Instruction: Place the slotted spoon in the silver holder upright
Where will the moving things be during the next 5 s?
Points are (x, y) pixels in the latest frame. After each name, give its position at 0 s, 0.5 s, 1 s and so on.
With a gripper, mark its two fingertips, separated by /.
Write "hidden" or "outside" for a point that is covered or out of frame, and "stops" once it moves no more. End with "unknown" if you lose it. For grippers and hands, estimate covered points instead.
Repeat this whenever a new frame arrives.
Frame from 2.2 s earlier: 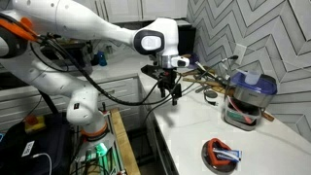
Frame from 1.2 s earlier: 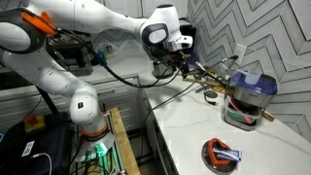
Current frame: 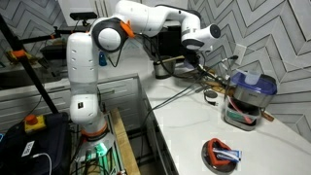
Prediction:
slotted spoon with wooden handle: (172, 59) (172, 59) (172, 59) (172, 59) (171, 58) (171, 56) (170, 54) (169, 51) (170, 51) stops
gripper: (189, 61)/(181, 53) (185, 66)/(178, 57) (184, 65)/(181, 54) (181, 63)/(179, 53) (180, 61)/(179, 52) (179, 59)/(179, 56) (179, 51)/(179, 50) (174, 46)/(174, 45) (175, 44)/(174, 43) (176, 38)/(175, 37) (179, 39)/(178, 38)

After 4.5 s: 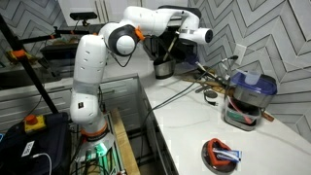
silver utensil holder: (164, 68) (165, 67) (166, 66) (169, 65) (171, 64) (171, 64) (174, 62) (172, 62) (170, 63) stops
gripper: (176, 38)/(175, 37) (179, 39)/(178, 38) (178, 41)/(177, 41) (179, 39)/(177, 38) (179, 38)/(177, 38) (178, 42)/(177, 42) (182, 44)/(181, 44) (180, 46)/(179, 46) (176, 48)/(175, 47) (175, 47)/(174, 46) (176, 45)/(175, 45)

